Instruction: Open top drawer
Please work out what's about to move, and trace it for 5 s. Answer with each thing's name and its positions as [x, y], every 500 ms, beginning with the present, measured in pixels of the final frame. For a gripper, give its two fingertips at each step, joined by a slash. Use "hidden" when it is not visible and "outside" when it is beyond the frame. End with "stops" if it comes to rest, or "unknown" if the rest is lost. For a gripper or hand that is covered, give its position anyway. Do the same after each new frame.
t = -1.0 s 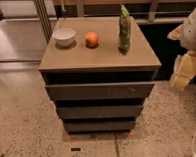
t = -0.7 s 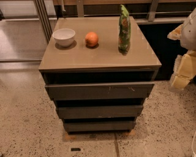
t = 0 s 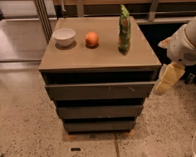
robot gripper: [158, 45]/[156, 93] [143, 55]/[136, 97] [134, 63]/[128, 103] [129, 70]/[127, 108] [129, 74]/[129, 111] [129, 78]/[132, 115] [129, 79]/[133, 115] [129, 78]/[134, 113] [128, 77]/[132, 110] [126, 77]/[129, 109] [126, 79]/[130, 111]

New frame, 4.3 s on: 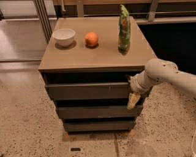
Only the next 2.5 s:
dark gray top drawer: [100, 90] [100, 92] [100, 93] [100, 94] [100, 96] [100, 99]
robot gripper: [126, 76]/[129, 108] [126, 78]/[130, 110] [126, 80]/[130, 112] [127, 83]/[132, 115] [129, 86]/[135, 121] [130, 91]/[139, 123]

